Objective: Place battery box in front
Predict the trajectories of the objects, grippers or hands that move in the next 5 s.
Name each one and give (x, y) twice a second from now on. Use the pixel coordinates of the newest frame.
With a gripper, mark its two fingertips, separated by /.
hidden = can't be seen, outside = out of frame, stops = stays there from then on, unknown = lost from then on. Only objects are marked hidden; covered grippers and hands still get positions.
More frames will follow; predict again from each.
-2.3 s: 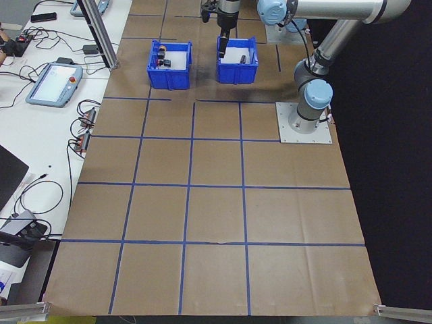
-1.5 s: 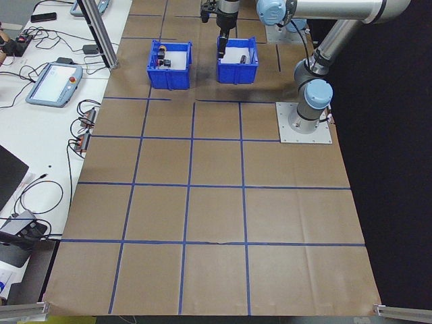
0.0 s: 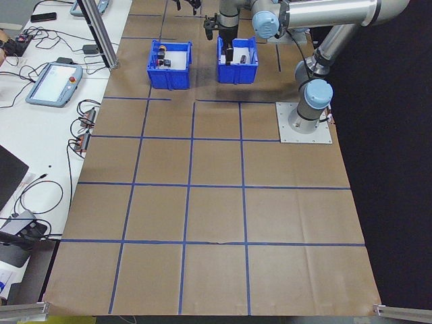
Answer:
blue bin with push buttons: (169, 65) (169, 65) (169, 65) (169, 65) (169, 65) (169, 64) (162, 45) (158, 28) (171, 19) (183, 10) hidden
blue bin with batteries: (237, 61) (237, 61) (237, 61) (237, 61) (237, 61) (237, 61) (237, 61) (235, 61) (224, 62) (212, 63) (194, 60)
left gripper: (179, 9)/(194, 14) (178, 28)/(194, 31) (176, 47)/(194, 47) (178, 56)/(193, 55) (182, 57)/(191, 56) (186, 56)/(189, 56) (180, 38)/(183, 38) (174, 22)/(178, 22) outside outside outside
right gripper: (228, 64)/(227, 55) (233, 57)/(240, 53) (238, 50)/(253, 50) (241, 48)/(259, 50) (242, 52)/(260, 52) (244, 55)/(261, 54) (248, 56)/(258, 55) (250, 56)/(254, 56) (240, 57)/(244, 57) (230, 57)/(234, 57) (212, 55)/(216, 56)

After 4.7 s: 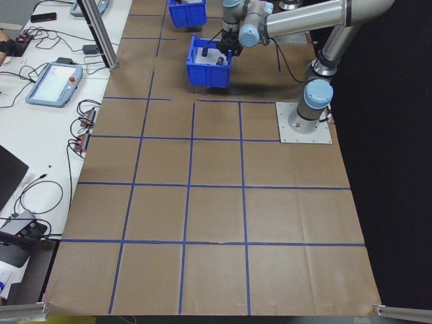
blue bin with push buttons: (187, 7) hidden hidden hidden hidden (220, 24) (223, 34) (226, 47) (228, 53) (228, 55) (229, 57)
blue bin with batteries: (209, 63) (187, 59) (167, 56) (165, 57) (166, 59) stops
left gripper: outside outside outside outside outside (234, 18)/(238, 18) (238, 28)/(241, 28) (242, 41)/(245, 41) (241, 46)/(248, 46) (237, 45)/(248, 46) (234, 45)/(249, 47)
right gripper: (227, 57)/(230, 57) (205, 54)/(208, 55) (184, 51)/(188, 52) (183, 52)/(187, 53) (182, 45)/(192, 48) (181, 38)/(197, 44) (195, 42)/(206, 43) (212, 49)/(218, 44) (220, 53)/(223, 44) (221, 54)/(225, 45) (222, 55)/(226, 46)

